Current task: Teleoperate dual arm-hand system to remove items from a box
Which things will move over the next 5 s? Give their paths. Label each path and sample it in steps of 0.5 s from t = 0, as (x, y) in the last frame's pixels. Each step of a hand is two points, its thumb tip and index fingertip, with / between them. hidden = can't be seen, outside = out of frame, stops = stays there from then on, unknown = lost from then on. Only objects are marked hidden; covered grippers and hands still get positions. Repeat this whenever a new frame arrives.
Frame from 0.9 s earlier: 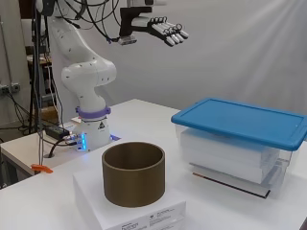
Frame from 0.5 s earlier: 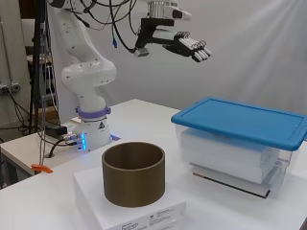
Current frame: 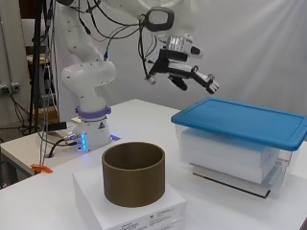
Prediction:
blue plastic lid: (244, 122) (245, 119) (246, 117) (237, 109) (225, 99) (204, 112) (188, 129) stops
red and white snack packet: hidden hidden (223, 128) (223, 128) (223, 128) (223, 128) (223, 128) (223, 128) (220, 121) (216, 113) (213, 106)
five-fingered robot hand: (185, 89)/(218, 86) (186, 93)/(216, 89) (186, 96)/(213, 91) (195, 82)/(215, 77) (207, 64)/(218, 60) (194, 60)/(212, 53) (187, 70)/(214, 64) (212, 87)/(240, 92) (209, 94)/(235, 97) (207, 100)/(229, 101) (204, 107)/(224, 105)

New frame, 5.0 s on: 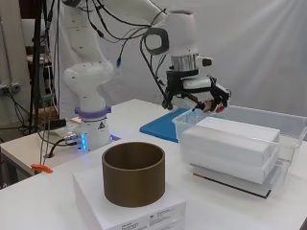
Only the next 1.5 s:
red and white snack packet: (213, 106) (163, 83) (121, 133) (129, 157)
five-fingered robot hand: (204, 107)/(224, 105) (143, 83)/(163, 80) (103, 130)/(120, 126) (121, 102)/(144, 96)

